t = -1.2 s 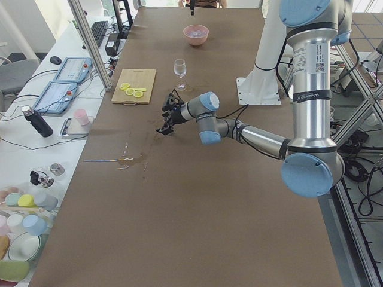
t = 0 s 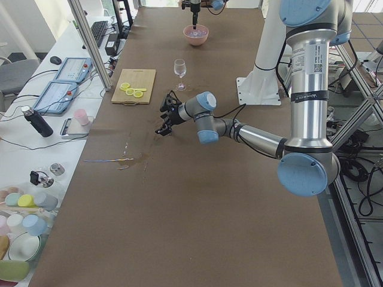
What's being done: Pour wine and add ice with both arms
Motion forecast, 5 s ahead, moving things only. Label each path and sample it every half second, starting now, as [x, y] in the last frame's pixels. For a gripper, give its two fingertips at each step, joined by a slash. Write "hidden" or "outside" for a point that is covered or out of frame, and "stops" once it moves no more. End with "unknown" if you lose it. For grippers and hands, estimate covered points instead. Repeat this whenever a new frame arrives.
robot's right gripper: [194, 30]/[195, 25] [193, 33]/[194, 27] [193, 34]/[194, 28] [194, 35]/[194, 30] [194, 35]/[195, 31] [194, 35]/[195, 32] [194, 36]/[195, 32] [194, 36]/[195, 32] [195, 36]/[195, 32] [195, 35]/[195, 34] [192, 28]/[192, 27]

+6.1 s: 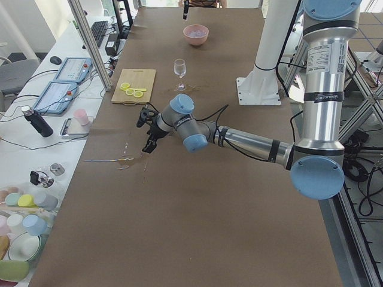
clear ice cube: [184, 20] [183, 28] [181, 37] [179, 46] [177, 54] [178, 61] [179, 66] [180, 70] stops
robot's left gripper: [143, 154]/[148, 138] [139, 163]/[143, 147] [136, 169]/[138, 153] [138, 173]/[140, 156] [133, 176]/[138, 159] [132, 176]/[137, 159] [131, 175]/[137, 158] [130, 175]/[136, 158] [122, 171]/[130, 155] [125, 178]/[133, 161] [132, 194]/[140, 175]
robot's right gripper: [184, 21]/[184, 20] [181, 25]/[181, 24] [183, 39]/[183, 38] [181, 48]/[180, 46] [177, 57]/[177, 55] [178, 59]/[177, 58] [179, 59]/[179, 57] [180, 52]/[179, 48] [175, 30]/[173, 25] [177, 18]/[176, 12] [180, 14]/[180, 8]

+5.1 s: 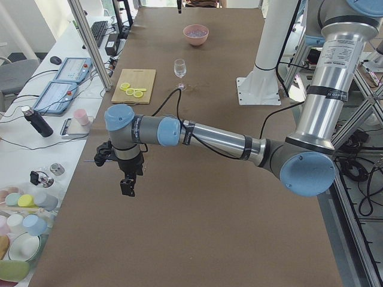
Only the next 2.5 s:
robot's left gripper: [134, 197]/[141, 178] [145, 208]/[150, 187] [147, 211]/[151, 190] [152, 217]/[155, 195] stops
robot's right gripper: [180, 12]/[180, 6] [185, 9]/[185, 4] [189, 9]/[189, 4] stops

